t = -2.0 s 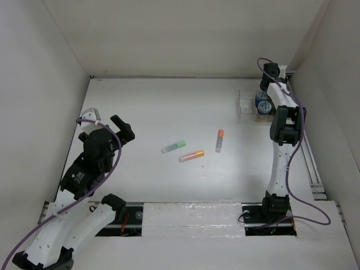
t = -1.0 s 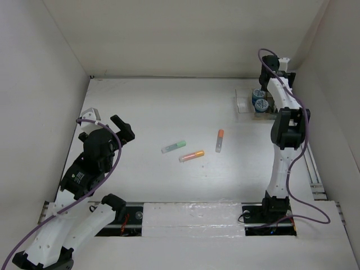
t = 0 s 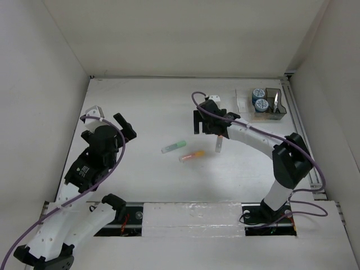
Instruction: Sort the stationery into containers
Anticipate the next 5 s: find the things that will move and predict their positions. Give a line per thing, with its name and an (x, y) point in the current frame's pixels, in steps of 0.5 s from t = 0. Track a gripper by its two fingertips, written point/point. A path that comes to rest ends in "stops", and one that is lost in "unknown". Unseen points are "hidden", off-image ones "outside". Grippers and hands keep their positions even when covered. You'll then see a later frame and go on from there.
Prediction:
grey highlighter with orange cap: (219, 141) (219, 141) (219, 140) (222, 121) (229, 101) (237, 104) (241, 105) stops
robot's right gripper: (199, 129)/(217, 128) (207, 133)/(224, 135) (216, 139)/(225, 140) (208, 132)/(212, 132) (240, 92)/(244, 92) (247, 98)/(251, 98) (228, 94)/(246, 94) (184, 140)/(202, 138) (182, 143)/(199, 148) (190, 144)/(205, 153) (188, 148)/(201, 157)

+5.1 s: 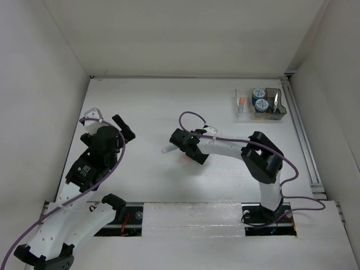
orange highlighter with yellow-orange cap: (192, 156) (193, 154) (215, 112) (236, 102) (247, 102) (245, 106) stops
green highlighter: (174, 147) (174, 147) (174, 147) (174, 147) (174, 147) (174, 147) (174, 147) (174, 147) (174, 147) (192, 132) (219, 108)
robot's right gripper: (189, 150)/(201, 158) (193, 151)/(196, 153) (211, 110)/(214, 111) (242, 93)/(245, 93) (244, 97)/(249, 98) (222, 89)/(240, 89) (169, 132)/(188, 133) (173, 139)/(188, 147) (174, 139)/(188, 148) (178, 142)/(181, 144) (217, 95)/(221, 96)

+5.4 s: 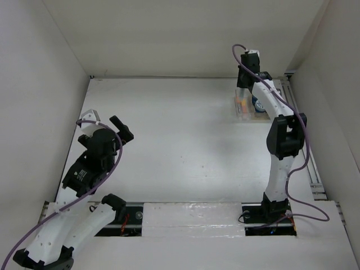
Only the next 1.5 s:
green highlighter: (242, 89) (242, 100) (240, 105) hidden
robot's left gripper: (105, 138)/(126, 126) (107, 137)/(128, 126) (107, 137)/(128, 126) (93, 139)/(114, 125)
robot's right gripper: (241, 84)/(245, 84) (245, 91)/(250, 91) (227, 89)/(247, 88) (221, 114)/(245, 112)

